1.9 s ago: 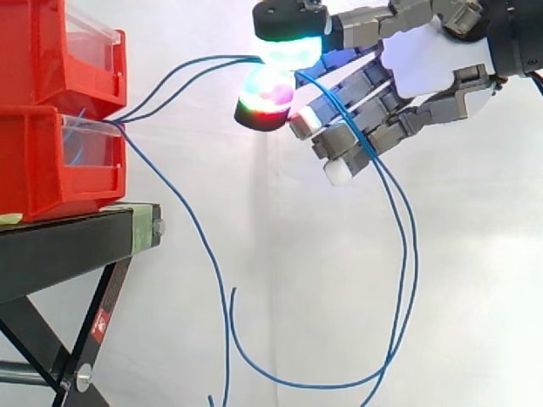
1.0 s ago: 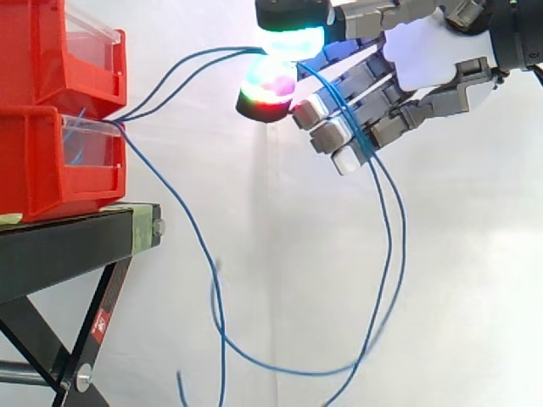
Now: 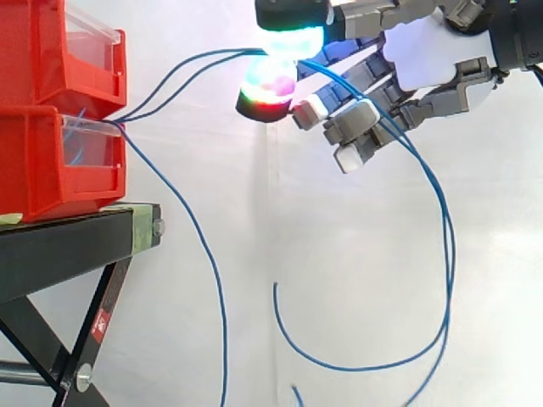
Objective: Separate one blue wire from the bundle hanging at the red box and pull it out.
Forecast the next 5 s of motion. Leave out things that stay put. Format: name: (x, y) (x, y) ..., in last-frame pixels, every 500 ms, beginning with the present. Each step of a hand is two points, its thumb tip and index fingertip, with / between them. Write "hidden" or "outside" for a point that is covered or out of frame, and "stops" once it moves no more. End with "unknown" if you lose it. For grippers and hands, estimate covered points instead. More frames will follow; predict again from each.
blue wire: (423, 166) (419, 169) (414, 171) (410, 173) (409, 173) (409, 173) (409, 173) (405, 174) (398, 175) (390, 176) (400, 174)
blue wire: (428, 168) (423, 170) (418, 172) (414, 173) (411, 173) (412, 173) (413, 173) (409, 174) (403, 176) (397, 178) (406, 176)
five-fingered robot hand: (278, 53)/(273, 58) (280, 59)/(273, 59) (282, 65)/(273, 59) (283, 67)/(273, 59) (281, 50)/(274, 59) (280, 42)/(275, 60) (279, 47)/(275, 61) (279, 52)/(275, 61) (280, 55)/(275, 62) stops

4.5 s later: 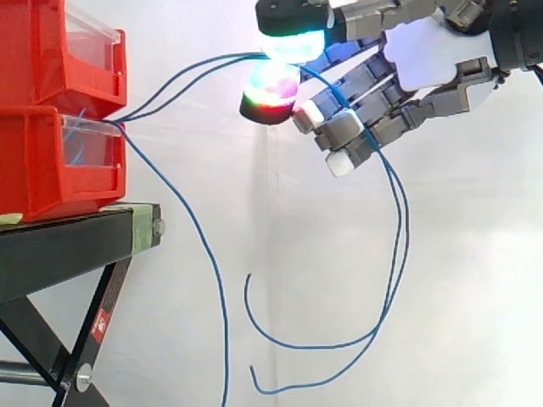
blue wire: (390, 176) (400, 174) (402, 173) (394, 174) (375, 177) (367, 179) (370, 178) (374, 177) stops
blue wire: (397, 178) (406, 176) (406, 177) (401, 179) (397, 180) (403, 177) (417, 169) (432, 162) (458, 137) (447, 144) (431, 158)

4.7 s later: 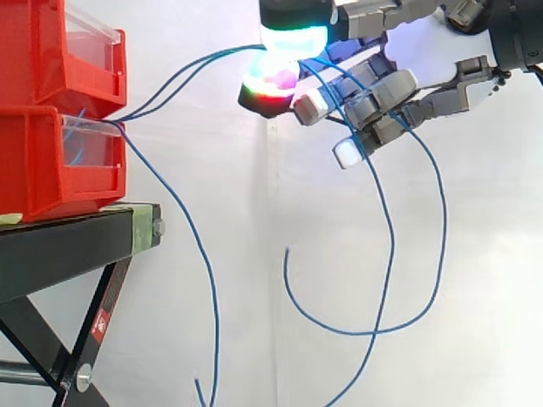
blue wire: (375, 174) (377, 174) (379, 174) (384, 174) (394, 174) (393, 174) (393, 174) (394, 174) (396, 173) stops
blue wire: (432, 158) (430, 159) (428, 159) (425, 161) (429, 162) (426, 163) (420, 167) (413, 172) stops
five-fingered robot hand: (282, 53)/(275, 55) (282, 52)/(275, 55) (283, 51)/(275, 54) (284, 53)/(276, 54) (284, 40)/(277, 56) (281, 36)/(277, 56) (281, 32)/(277, 56) (281, 27)/(277, 56) (282, 39)/(277, 56) (285, 57)/(276, 56) (284, 55)/(276, 56)

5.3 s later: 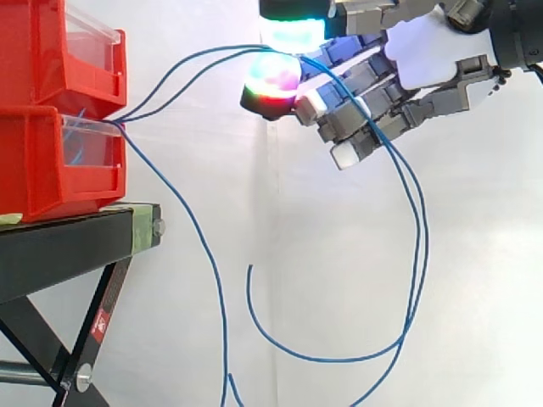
blue wire: (401, 173) (374, 176) (395, 174) (394, 174) (393, 175) (395, 175) (402, 174) (408, 173) (405, 173) (402, 173) (384, 174)
blue wire: (413, 174) (412, 174) (417, 173) (420, 173) (423, 173) (396, 186) (323, 219) (249, 253) (236, 253) (223, 254) (223, 254)
five-fingered robot hand: (281, 46)/(276, 56) (283, 56)/(277, 57) (284, 58)/(277, 56) (284, 50)/(277, 57) (283, 43)/(277, 57) (283, 38)/(277, 58) (283, 37)/(277, 58) (283, 36)/(277, 58) (282, 43)/(277, 58) (282, 50)/(277, 58) (281, 51)/(276, 56)

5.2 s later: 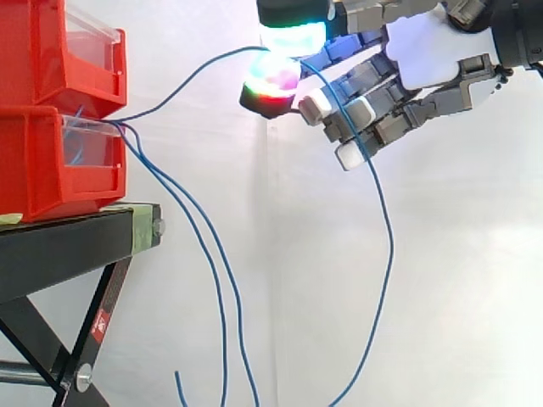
blue wire: (375, 174) (378, 176) (377, 176) (375, 176) (377, 176) (381, 178) (400, 171) (402, 164) (396, 161) (395, 151) (389, 144)
blue wire: (224, 254) (224, 254) (221, 254) (222, 254) (221, 254) (221, 254) (196, 259) (181, 263) stops
five-fingered robot hand: (281, 51)/(276, 55) (280, 53)/(275, 57) (280, 53)/(275, 57) (280, 51)/(277, 55) (280, 51)/(277, 55) (285, 61)/(282, 65) (314, 99)/(306, 103) (336, 127)/(325, 133) (336, 128)/(325, 134) (321, 103)/(309, 109) (313, 89)/(300, 95)

